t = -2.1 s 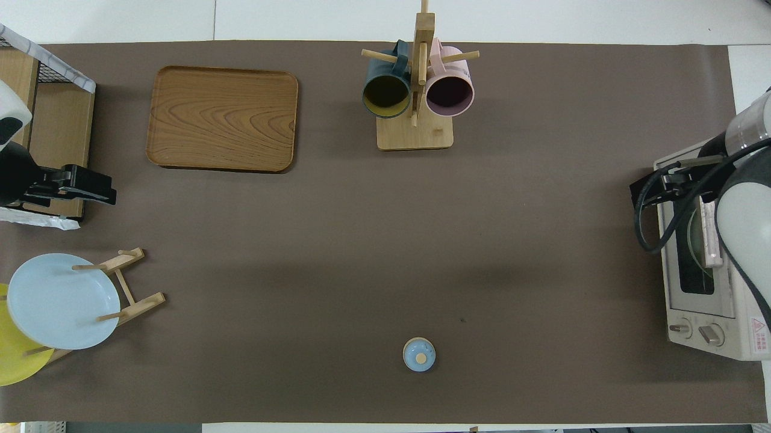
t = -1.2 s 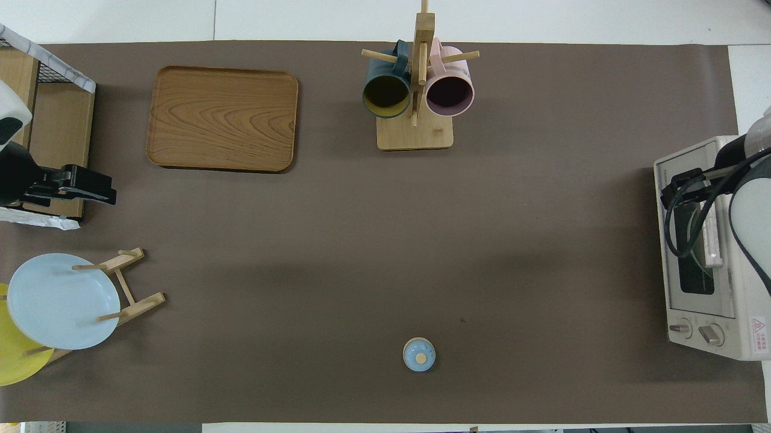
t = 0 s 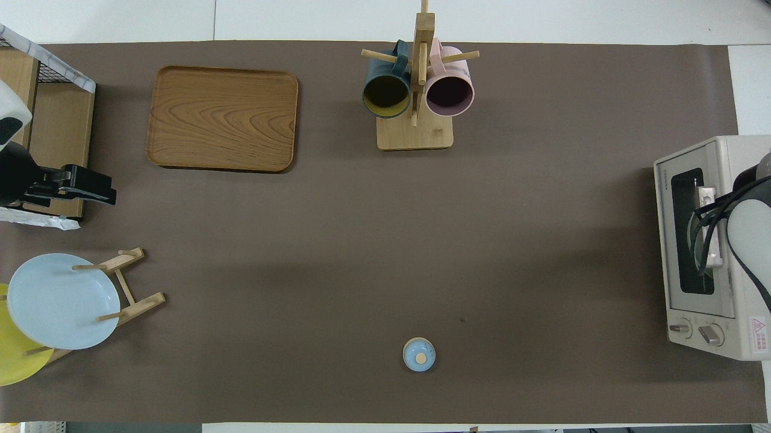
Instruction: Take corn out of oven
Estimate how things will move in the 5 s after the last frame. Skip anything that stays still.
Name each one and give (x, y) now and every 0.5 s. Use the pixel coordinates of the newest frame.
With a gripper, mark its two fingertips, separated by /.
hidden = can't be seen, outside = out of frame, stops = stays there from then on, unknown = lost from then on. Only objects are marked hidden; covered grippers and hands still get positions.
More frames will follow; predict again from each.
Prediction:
toaster oven door: (695, 231) (695, 231) (689, 231) (668, 232) (645, 234) (636, 235) (629, 236) stops
robot's right gripper: (706, 214)/(705, 215) (709, 217)/(708, 217) (699, 217)/(699, 218) (654, 219)/(654, 219) (614, 221)/(614, 221) (595, 222)/(595, 223) (585, 226)/(585, 226) (579, 227)/(579, 227) (575, 232)/(575, 232) (561, 230)/(561, 231) (627, 229)/(609, 232)

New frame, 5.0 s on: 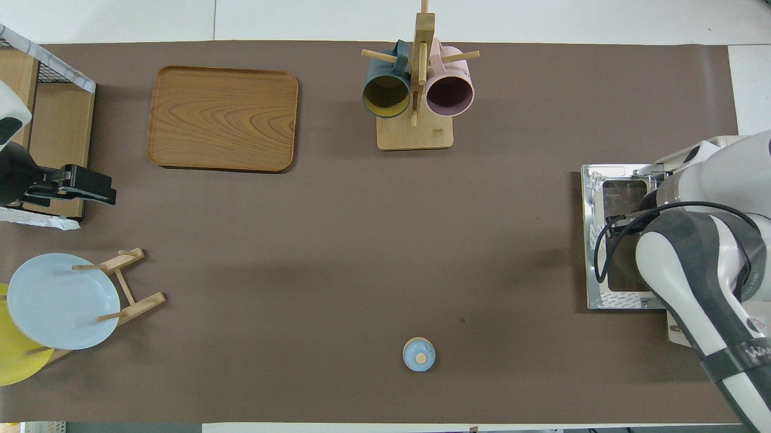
pale green plate: hidden (685, 238) (685, 238) (686, 238) (683, 235) (670, 221) hidden (473, 227) (427, 237) (413, 247) hidden
yellow corn cob: hidden (690, 238) (690, 238) (690, 238) (687, 236) (670, 221) hidden (483, 226) (431, 239) (430, 248) hidden
robot's left gripper: (108, 195)/(45, 197) (108, 195)/(45, 197) (106, 191)/(44, 193) (105, 190)/(42, 193) (104, 188)/(41, 191) (104, 185)/(41, 188) (104, 184)/(40, 187) (103, 182)/(40, 185) (108, 180)/(46, 183) (124, 180)/(65, 182) (141, 179)/(83, 178)
robot's right gripper: (629, 229)/(611, 232) (655, 245)/(635, 246) (651, 250)/(631, 252) (655, 252)/(636, 255) (648, 252)/(646, 252) (624, 240)/(623, 240) (524, 242)/(523, 242) (411, 241)/(410, 242) (387, 248)/(386, 248) (370, 247)/(363, 247) (412, 227)/(395, 227)

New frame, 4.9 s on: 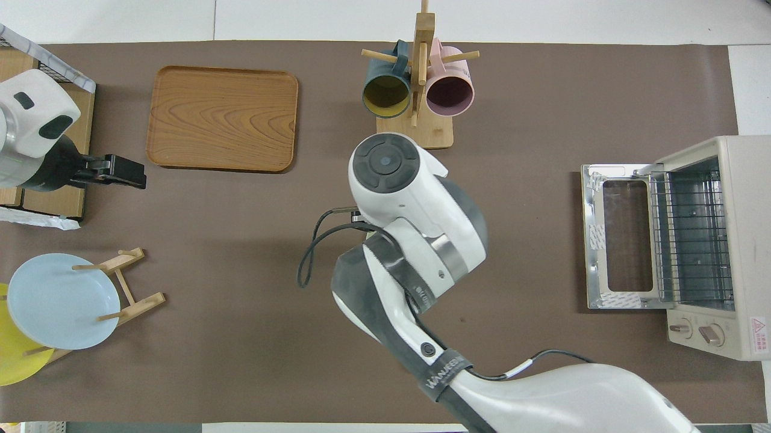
toaster oven door: (624, 237) (624, 237) (624, 237) (624, 237) (624, 237) (634, 235) (665, 232) (672, 232) stops
yellow corn cob: hidden (411, 247) (407, 248) (411, 247) (411, 247) (411, 247) (411, 247) (409, 246) (380, 227) (293, 167) (237, 140)
robot's left gripper: (138, 179)/(81, 179) (206, 180)/(154, 177) (291, 181)/(242, 182) (367, 195)/(321, 203) (417, 222)/(375, 232) (425, 229)/(383, 238) (423, 229)/(384, 238) (413, 231)/(389, 237) (400, 215)/(377, 222) (289, 146)/(263, 152) (243, 120)/(220, 122)
robot's right gripper: (399, 229)/(383, 230) (540, 249)/(523, 250) (579, 270)/(579, 270) (582, 268)/(581, 268) (580, 270)/(580, 270) (595, 269)/(594, 269) (669, 260)/(668, 260) (696, 262)/(696, 262) (703, 264)/(703, 264) (680, 265)/(679, 265) (671, 274)/(670, 274)

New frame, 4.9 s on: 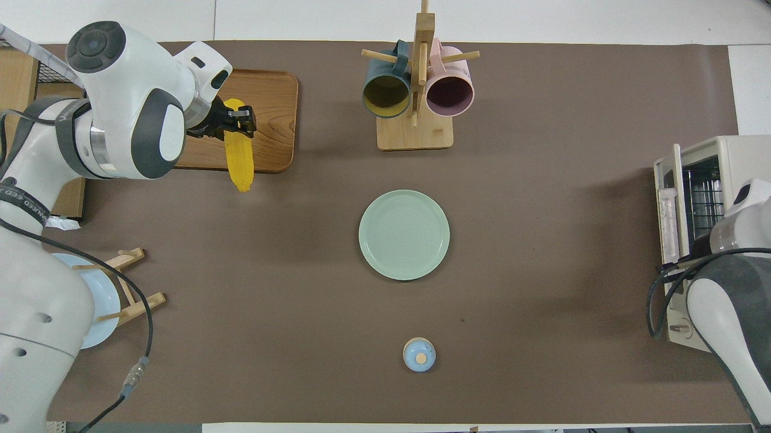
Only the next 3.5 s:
toaster oven door: (672, 232) (681, 231) (688, 231) stops
yellow corn cob: (239, 144) (233, 126) (233, 121) stops
robot's left gripper: (247, 129)/(223, 132) (237, 109)/(215, 110) (243, 107)/(221, 107) (246, 99)/(205, 100) (193, 96)/(145, 99) (137, 123)/(78, 126) (72, 173)/(6, 180) (89, 201)/(26, 209)
robot's right gripper: (670, 274)/(670, 274) (689, 274)/(688, 274) (702, 274)/(702, 274) (707, 259)/(707, 259) (712, 259)/(704, 262) (716, 238)/(694, 244) (721, 214)/(665, 230) (721, 202)/(659, 215)

